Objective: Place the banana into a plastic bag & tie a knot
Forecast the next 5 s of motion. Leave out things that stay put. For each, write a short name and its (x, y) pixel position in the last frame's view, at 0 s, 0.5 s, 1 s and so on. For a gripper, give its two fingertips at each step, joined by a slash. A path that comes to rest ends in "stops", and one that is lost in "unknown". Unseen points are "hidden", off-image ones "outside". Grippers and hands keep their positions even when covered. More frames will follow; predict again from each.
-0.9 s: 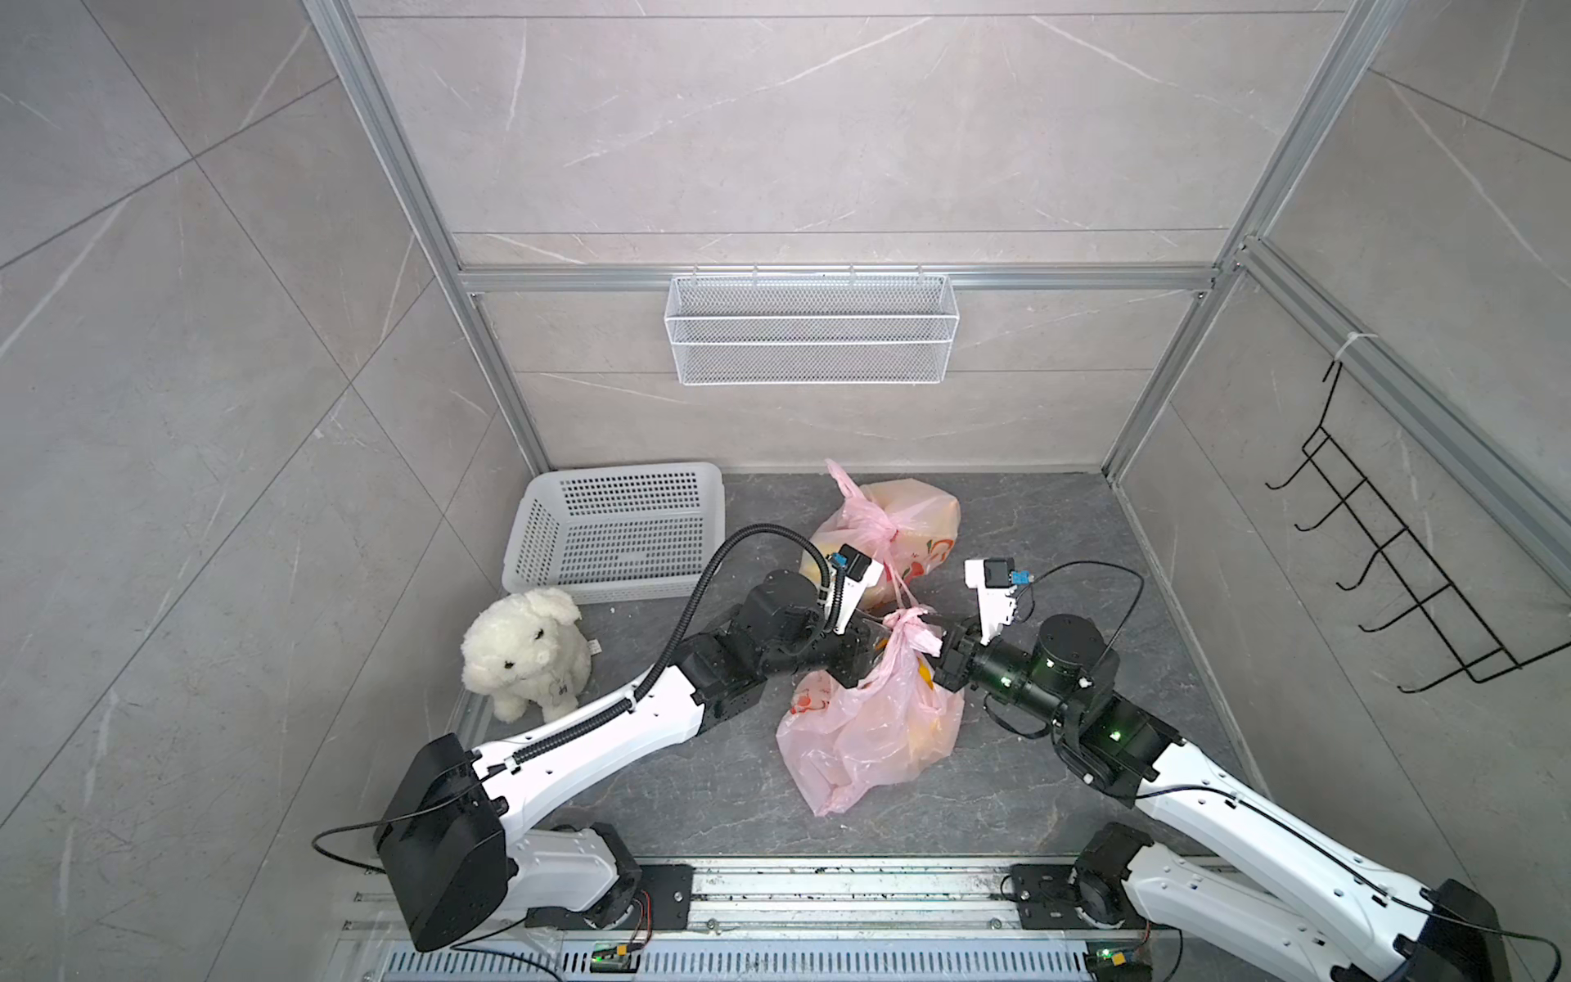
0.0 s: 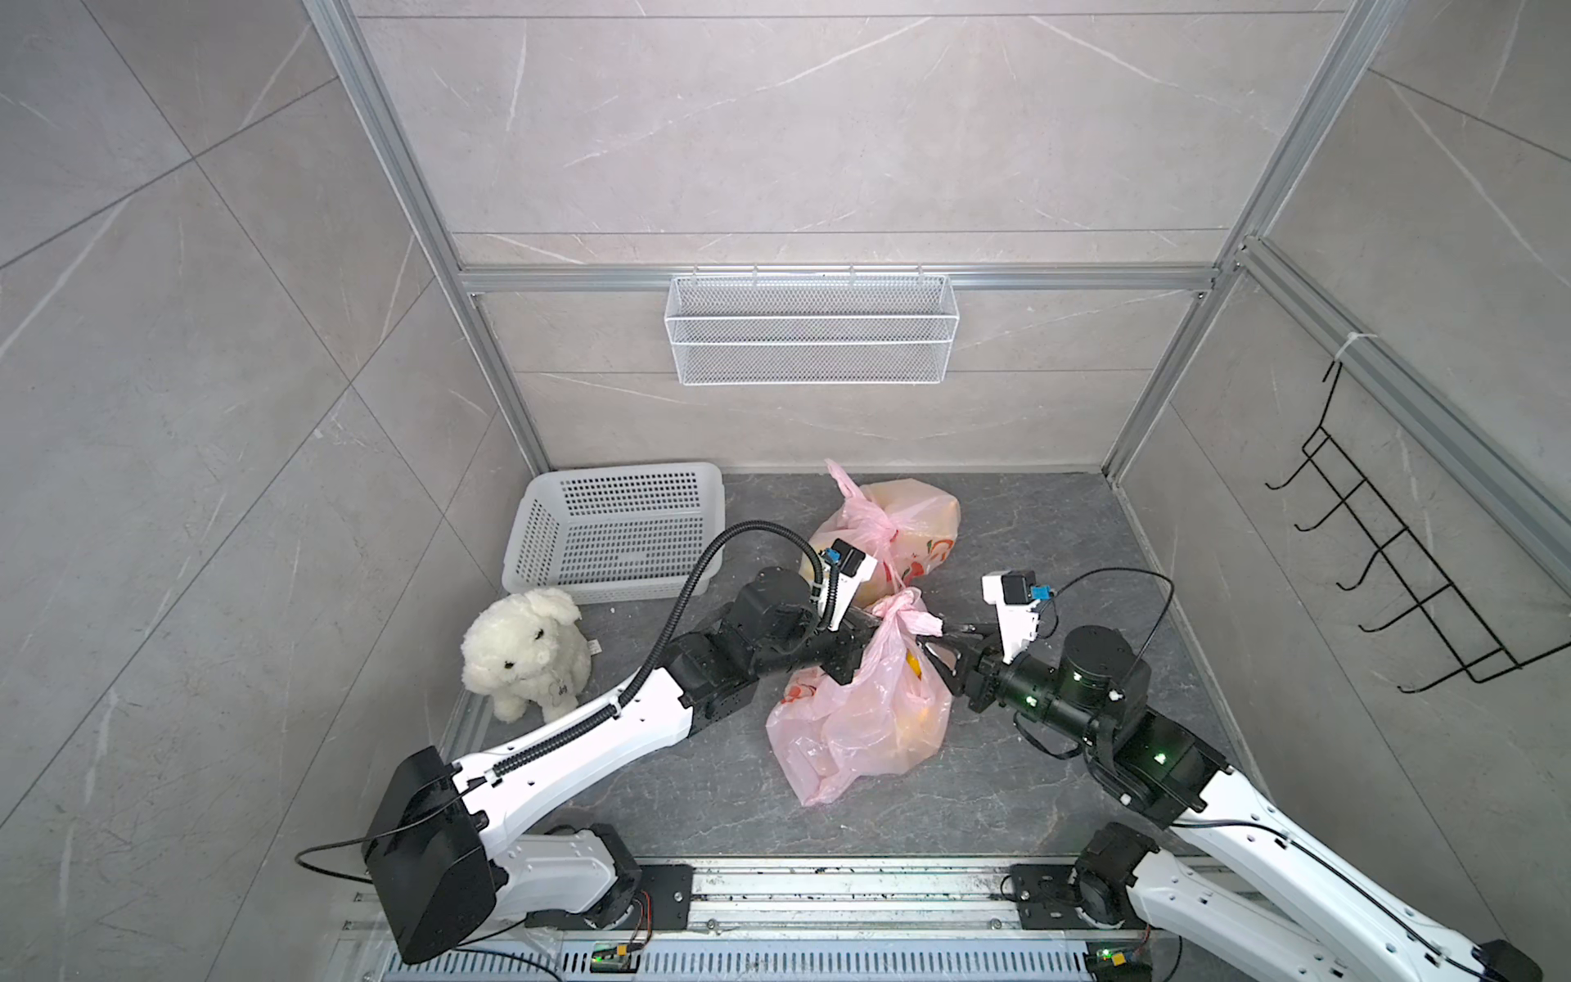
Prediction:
pink plastic bag with fruit: (862, 705) (862, 705) (864, 712) (863, 713) (862, 717) (863, 719) (866, 719) (864, 712) (885, 717) (994, 712) (1005, 713)
robot's left gripper: (886, 625)/(887, 626) (888, 632)/(889, 632) (894, 638)/(894, 639) (884, 644)/(885, 644) (878, 650)/(879, 651) (877, 665)/(877, 665) (846, 674)/(846, 674) (785, 681)/(786, 681) (763, 683)/(764, 683) (817, 609)/(818, 609) (775, 617)/(815, 622)
robot's right gripper: (916, 638)/(933, 628) (926, 640)/(952, 616) (923, 634)/(926, 632) (938, 654)/(938, 654) (930, 662)/(930, 662) (935, 660)/(936, 660) (966, 650)/(966, 650) (979, 661)/(979, 661) (1005, 669)/(1005, 669) (1081, 602)/(1081, 602) (1040, 617)/(1105, 630)

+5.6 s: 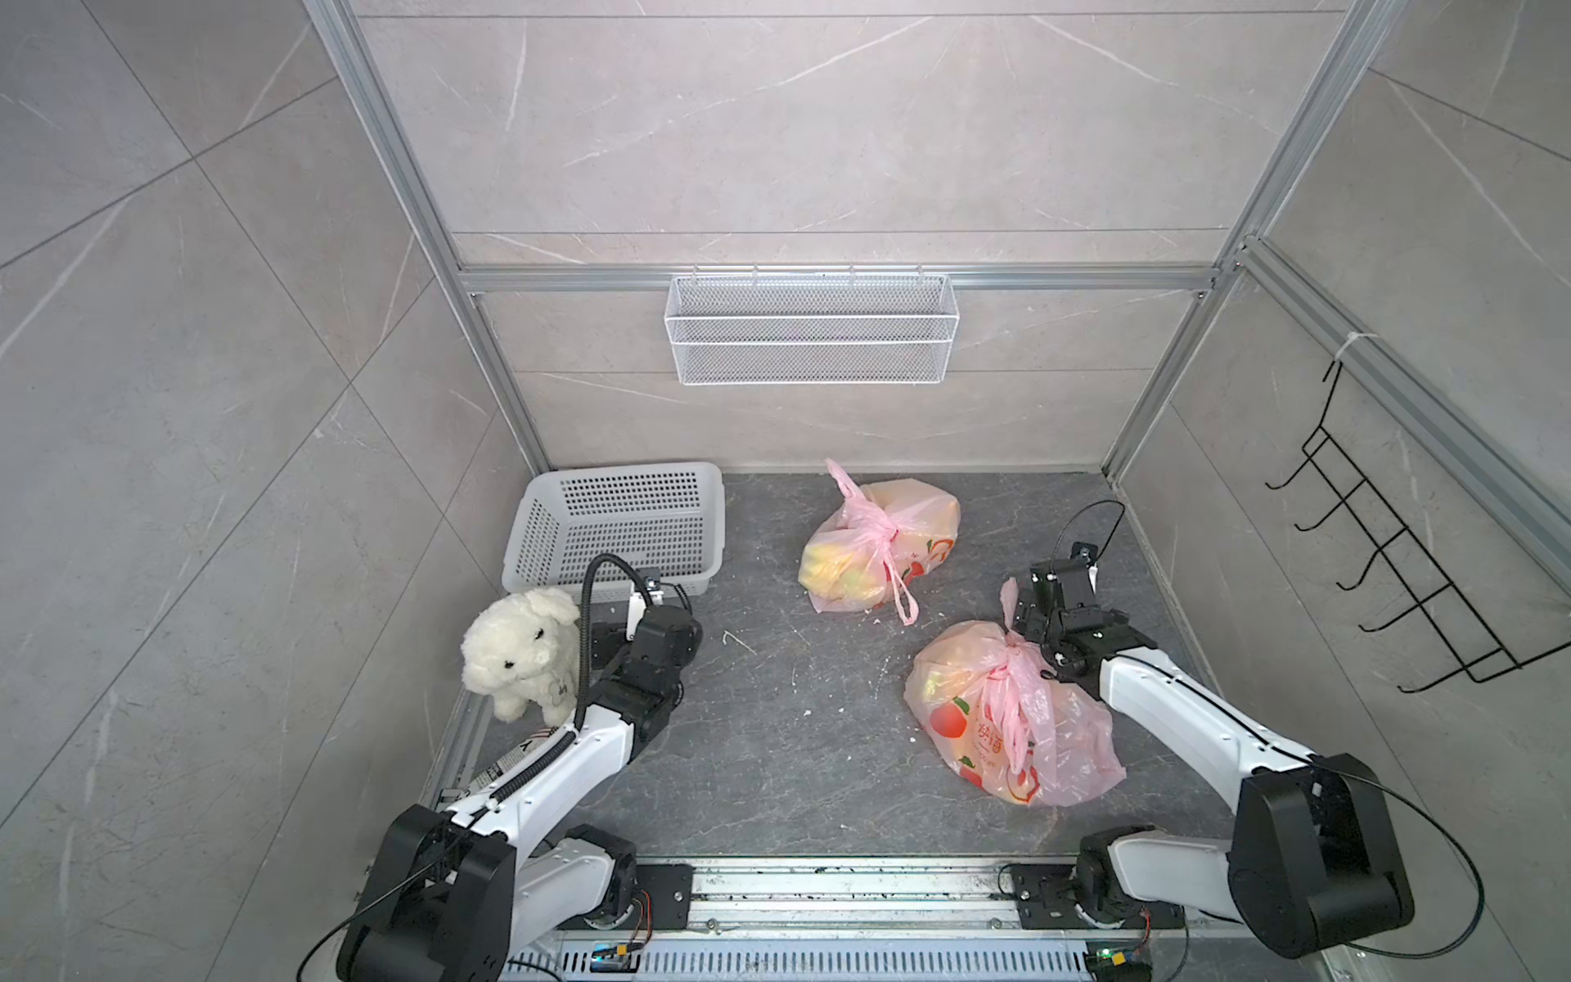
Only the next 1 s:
robot's right gripper: (1037, 605)/(1103, 620) (1010, 600)/(1072, 609) (996, 587)/(1056, 590)

